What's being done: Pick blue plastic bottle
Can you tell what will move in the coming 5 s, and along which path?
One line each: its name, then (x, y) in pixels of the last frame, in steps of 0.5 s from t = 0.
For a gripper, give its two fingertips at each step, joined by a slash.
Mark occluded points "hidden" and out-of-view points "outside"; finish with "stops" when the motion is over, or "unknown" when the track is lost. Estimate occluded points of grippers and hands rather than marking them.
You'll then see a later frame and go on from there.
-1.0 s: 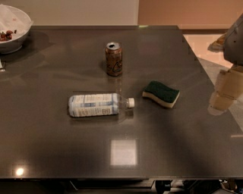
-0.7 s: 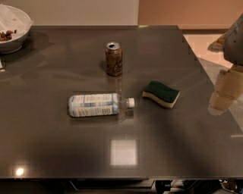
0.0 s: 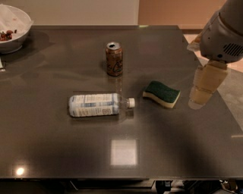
clear plastic bottle with blue and white label: (100, 105) (100, 105) (100, 105) (100, 105) (100, 105) (100, 105) (100, 105) (100, 106) (99, 109) (102, 105) (106, 95)
robot gripper: (194, 107)/(189, 48) (170, 107)/(165, 51) (150, 111)/(144, 56) (136, 116)/(129, 64) (124, 121)/(118, 71) (118, 125)/(111, 78) (113, 127)/(108, 84) (109, 125)/(105, 90) (107, 117)/(104, 97) (111, 113)/(107, 92) (117, 104)/(112, 82)

